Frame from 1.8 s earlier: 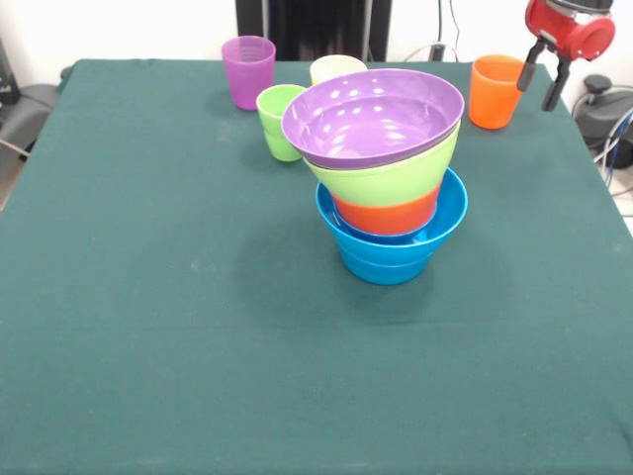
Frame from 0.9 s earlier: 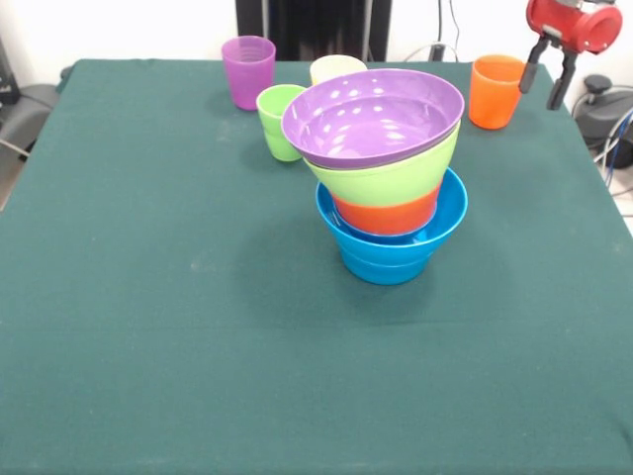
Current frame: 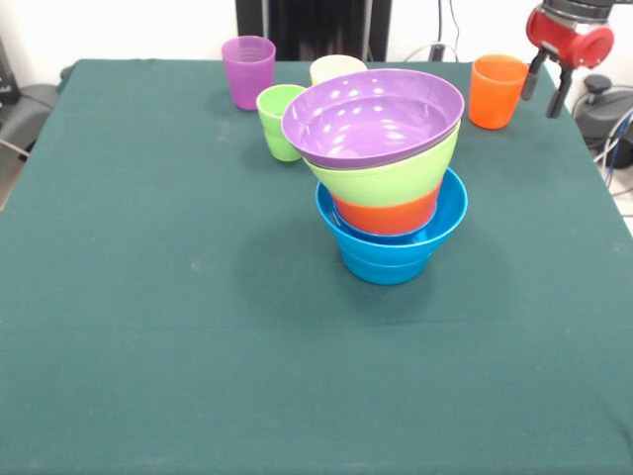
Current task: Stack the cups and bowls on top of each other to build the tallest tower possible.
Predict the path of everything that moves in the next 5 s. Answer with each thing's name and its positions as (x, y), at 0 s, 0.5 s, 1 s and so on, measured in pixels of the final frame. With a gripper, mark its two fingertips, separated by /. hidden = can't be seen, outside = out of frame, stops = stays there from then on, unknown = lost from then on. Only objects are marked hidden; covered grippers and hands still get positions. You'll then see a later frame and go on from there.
gripper: (548, 114)/(529, 100) (535, 96)/(517, 83) (562, 62)/(541, 51) (571, 41)/(549, 30) (571, 39)/(549, 28) (546, 50)/(527, 38) (519, 62)/(500, 50) (515, 69)/(497, 58) (508, 76)/(490, 64) (514, 74)/(496, 62) (533, 60)/(512, 49)

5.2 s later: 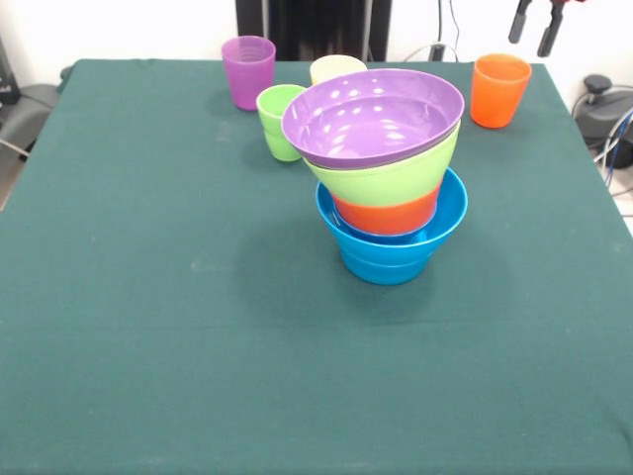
gripper: (541, 52)/(520, 41) (544, 48)/(522, 38) (527, 58)/(507, 46) (507, 71)/(489, 57) (503, 76)/(486, 62) (515, 71)/(497, 57) (528, 66)/(508, 53) (529, 73)/(508, 61) (521, 85)/(502, 72) (514, 89)/(495, 75) (505, 95)/(487, 81)

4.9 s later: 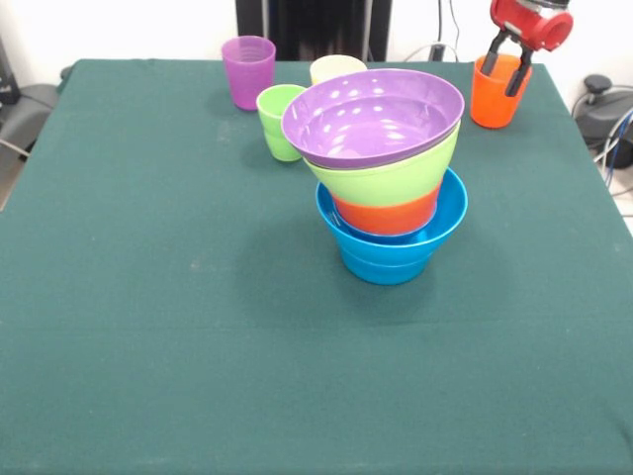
orange plastic cup: (498, 90) (496, 89) (496, 89) (496, 89) (493, 90) (492, 90) (515, 58) (563, 7) (592, 0) hidden hidden
gripper: (506, 93)/(488, 79) (505, 106)/(487, 92) (509, 106)/(491, 92) (512, 101)/(503, 94) (511, 97)/(511, 97) (511, 94)/(511, 94) (535, 51)/(535, 51) outside outside outside outside

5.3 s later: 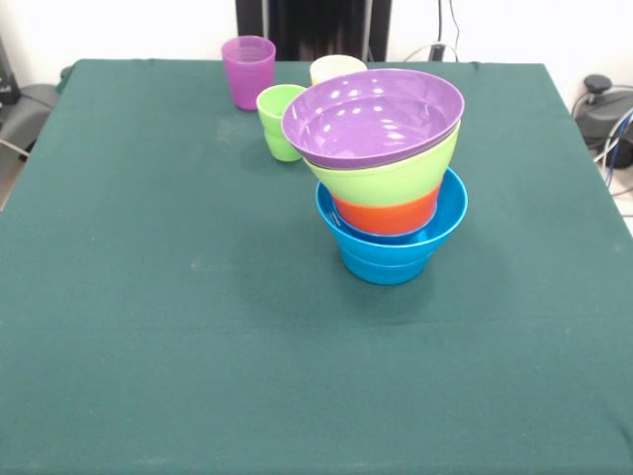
orange plastic cup: hidden hidden hidden hidden hidden (394, 0) (381, 0) (381, 2) (383, 14) (379, 28) (367, 41)
gripper: outside outside outside outside outside outside outside outside (402, 4)/(402, 4) (401, 19)/(401, 19) (387, 34)/(387, 34)

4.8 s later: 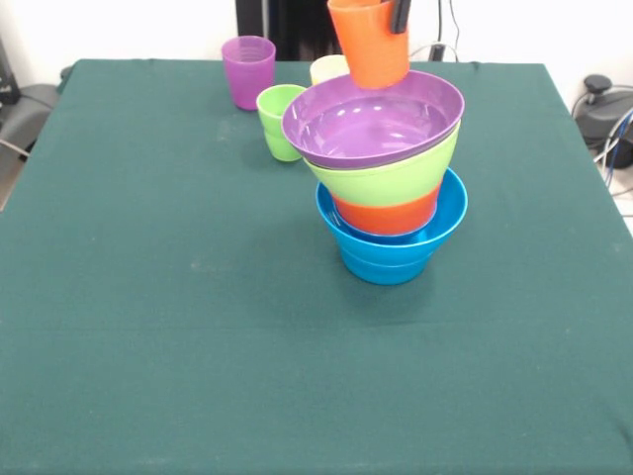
orange plastic cup: (371, 37) (360, 47) (361, 54) (361, 62) (364, 66) (372, 67) (376, 78) (377, 91) (374, 101) stops
gripper: (393, 27)/(393, 27) (382, 41)/(382, 41) (382, 52)/(382, 52) (382, 62)/(382, 62) (384, 66)/(384, 66) (392, 66)/(392, 66) (400, 74)/(400, 74) (399, 90)/(399, 90) (398, 101)/(398, 101) stops

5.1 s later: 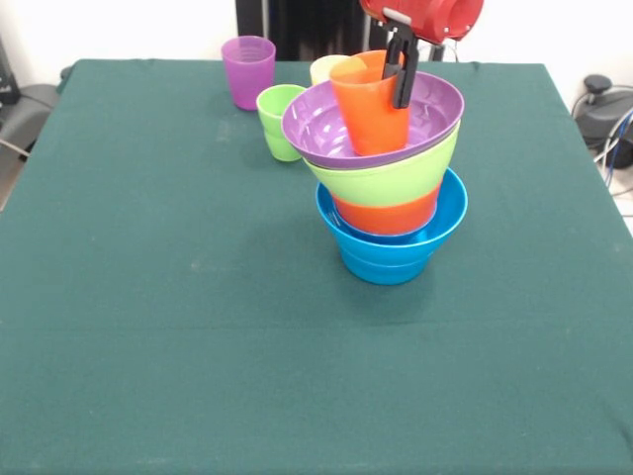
gripper: (395, 103)/(395, 103) (392, 103)/(392, 103) (394, 104)/(386, 100) (405, 110)/(375, 94) (406, 110)/(376, 94) (409, 109)/(379, 93) (413, 97)/(381, 81) (418, 72)/(385, 59) (422, 56)/(386, 44) (433, 23)/(397, 11) outside

